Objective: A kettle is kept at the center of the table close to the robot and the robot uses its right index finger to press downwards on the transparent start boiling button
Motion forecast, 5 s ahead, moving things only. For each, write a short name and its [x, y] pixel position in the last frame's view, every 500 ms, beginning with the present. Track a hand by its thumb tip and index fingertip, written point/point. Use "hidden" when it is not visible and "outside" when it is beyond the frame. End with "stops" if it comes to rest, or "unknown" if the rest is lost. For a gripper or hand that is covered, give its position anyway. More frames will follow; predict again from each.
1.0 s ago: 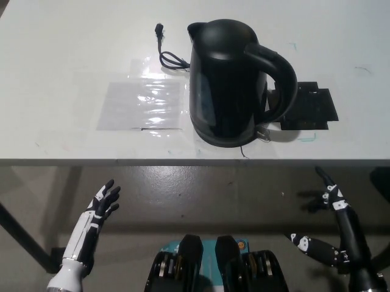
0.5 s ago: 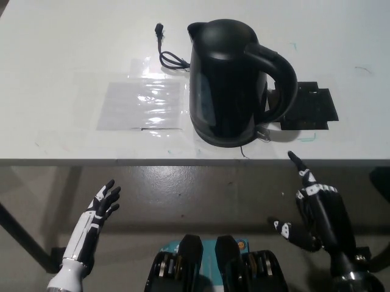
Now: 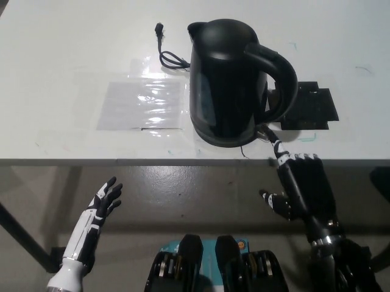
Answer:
left robot hand: [106, 198]/[115, 178] [105, 197]/[113, 175] [104, 196]/[113, 174] [104, 195]/[113, 173] [104, 195]/[113, 172] [104, 194]/[113, 172] stops
right robot hand: [261, 192]/[262, 127] [269, 195]/[267, 131] [273, 193]/[271, 130] [272, 189]/[269, 126] [270, 192]/[266, 130] [273, 196]/[268, 134] [274, 195]/[269, 133] [273, 192]/[269, 131] [273, 191]/[269, 129] [272, 190]/[268, 129] [270, 188]/[268, 127]

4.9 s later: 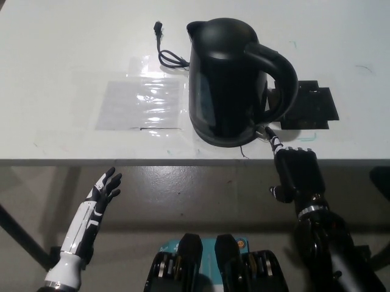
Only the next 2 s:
right robot hand: [272, 189]/[267, 128] [264, 183]/[270, 122] [262, 224]/[267, 153] [273, 242]/[290, 174] [287, 234]/[319, 170]

